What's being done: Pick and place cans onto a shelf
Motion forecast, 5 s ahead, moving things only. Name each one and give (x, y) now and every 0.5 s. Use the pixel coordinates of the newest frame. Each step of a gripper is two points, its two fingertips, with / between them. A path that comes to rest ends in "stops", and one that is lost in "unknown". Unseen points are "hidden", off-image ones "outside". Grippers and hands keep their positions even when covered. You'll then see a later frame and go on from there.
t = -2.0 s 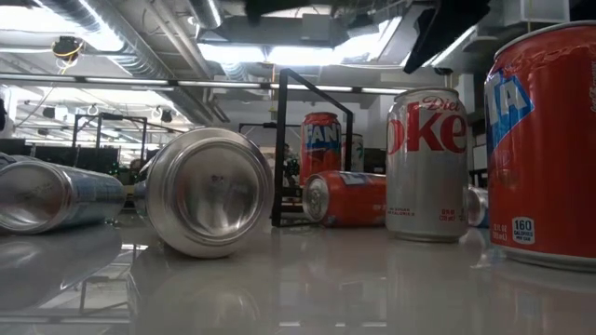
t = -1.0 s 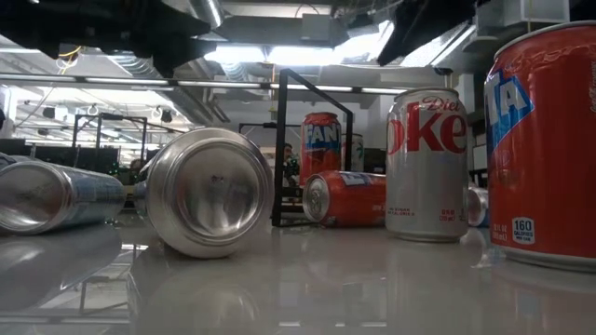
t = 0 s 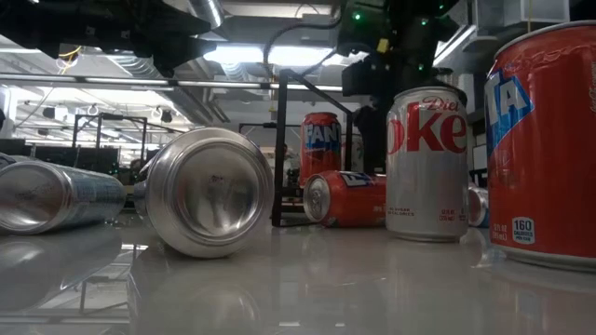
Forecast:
orange Fanta can: (352, 199) (352, 199) (350, 199) (356, 192) (364, 160) (369, 111) (348, 56) (318, 14) (305, 0) (298, 0) (287, 1)
robot's left gripper: (216, 46)/(211, 28) (216, 46)/(211, 28) (216, 46)/(211, 28) (217, 46)/(211, 28) (216, 47)/(211, 30) (216, 47)/(211, 29) (218, 26)/(212, 6) (216, 4)/outside outside outside (252, 16)/outside
robot's right gripper: (399, 175)/(367, 174) (399, 204)/(367, 200) (394, 208)/(370, 205) (403, 199)/(378, 199) (410, 163)/(387, 168) (419, 119)/(396, 129) (380, 58)/(364, 72) (329, 23)/(327, 34) (307, 13)/(319, 20) (296, 23)/(315, 27) (283, 28)/(303, 33)

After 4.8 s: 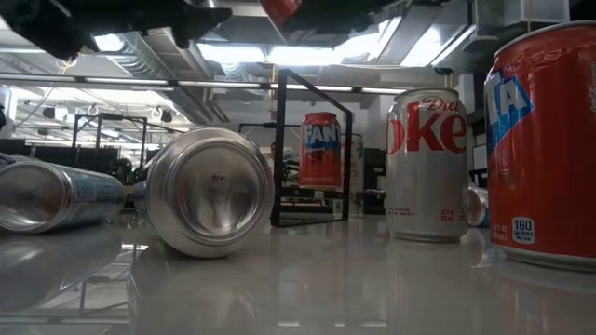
orange Fanta can: (291, 0) (282, 2) (282, 3) (281, 3) (280, 3) (279, 4) (277, 5) (271, 9) (261, 14) (250, 20) (249, 61)
robot's left gripper: (235, 11)/outside (267, 21)/outside (268, 14)/outside (268, 7)/outside (267, 10)/outside (268, 12)/outside (270, 10)/outside (272, 12)/outside (265, 7)/outside (252, 12)/outside (251, 58)/(254, 41)
robot's right gripper: (286, 26)/(306, 31) (284, 30)/(304, 34) (283, 30)/(304, 34) (283, 30)/(304, 34) (282, 32)/(301, 36) (280, 33)/(299, 37) (276, 33)/(294, 38) (275, 36)/(296, 40) (285, 34)/(306, 38) (316, 32)/(332, 34) (328, 11)/(344, 18)

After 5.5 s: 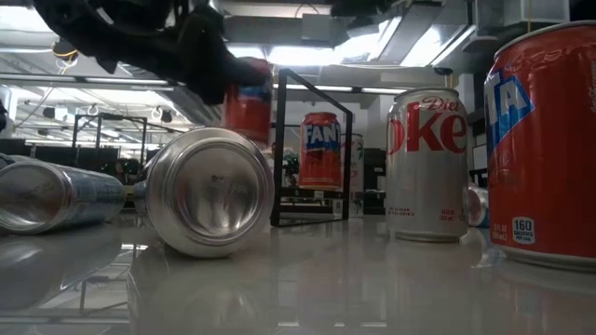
orange Fanta can: (248, 103) (258, 139) stops
robot's left gripper: (264, 95)/(266, 80) (275, 128)/(278, 118) (274, 129)/(278, 118) (275, 128)/(278, 117) (274, 129)/(278, 117) (274, 125)/(278, 111) (271, 92)/(274, 71) (272, 51)/(275, 16) (269, 46)/(268, 18) (238, 90)/(238, 82) (239, 120)/(239, 119)
robot's right gripper: outside/(330, 14) (319, 6)/(322, 21) (315, 22)/(318, 35) (315, 23)/(318, 36) (315, 23)/(318, 36) (315, 23)/(318, 36) (315, 23)/(318, 36) (296, 25)/(303, 38) (280, 45)/(289, 54) (279, 68)/(289, 75) (270, 88)/(281, 91)

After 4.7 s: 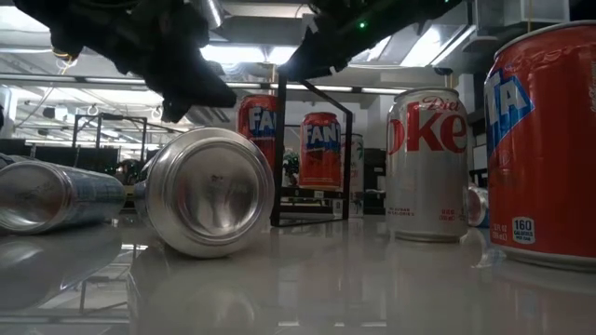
orange Fanta can: (260, 140) (261, 140) (263, 141) (264, 141) (266, 141) (273, 142) (280, 143) (283, 143) (283, 143) (292, 143) (293, 143)
robot's left gripper: (236, 104)/(236, 101) (241, 122)/(241, 121) (242, 122)/(242, 122) (242, 125)/(242, 125) (236, 134)/(236, 134) (244, 138)/(244, 138) (258, 142)/(258, 142) (253, 146)/(253, 146) (258, 138)/(258, 138) (269, 140)/(269, 140) (274, 132)/(274, 132)
robot's right gripper: (278, 73)/(287, 79) (270, 92)/(281, 95) (270, 97)/(280, 100) (271, 97)/(281, 100) (281, 66)/(290, 73) (325, 43)/(331, 50) (335, 43)/(340, 50) stops

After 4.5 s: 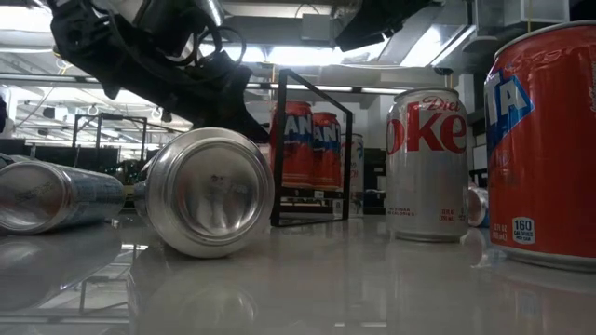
robot's left gripper: (269, 140)/(269, 140) (274, 132)/(274, 132) (271, 126)/(271, 126) (264, 135)/(264, 135) (266, 132)/(266, 132) (268, 128)/(268, 128) (278, 140)/(278, 140) (287, 151)/(287, 151) (289, 150)/(289, 150) (279, 122)/(279, 122) (262, 82)/(262, 82)
robot's right gripper: (335, 44)/(340, 51) (335, 44)/(340, 51) (335, 44)/(340, 51) (336, 45)/(341, 51) (336, 45)/(341, 51) (336, 45)/(341, 51) (336, 45)/(340, 51) (336, 45)/(340, 51) (336, 45)/(341, 51) (342, 48)/(351, 49) (358, 75)/(365, 78)

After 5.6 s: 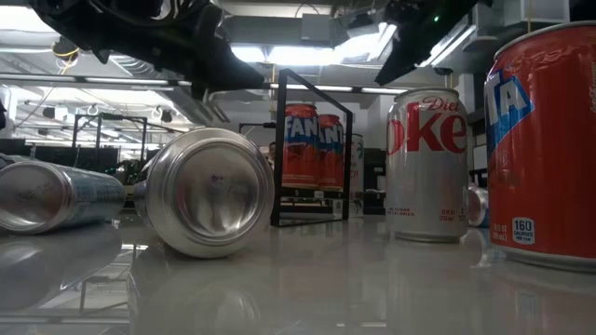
robot's right gripper: (375, 81)/(378, 84) (392, 18)/(381, 42) outside/(399, 17) outside/(411, 18) outside outside outside outside/(511, 35) outside/(520, 66) outside/(525, 110) outside/(529, 136)

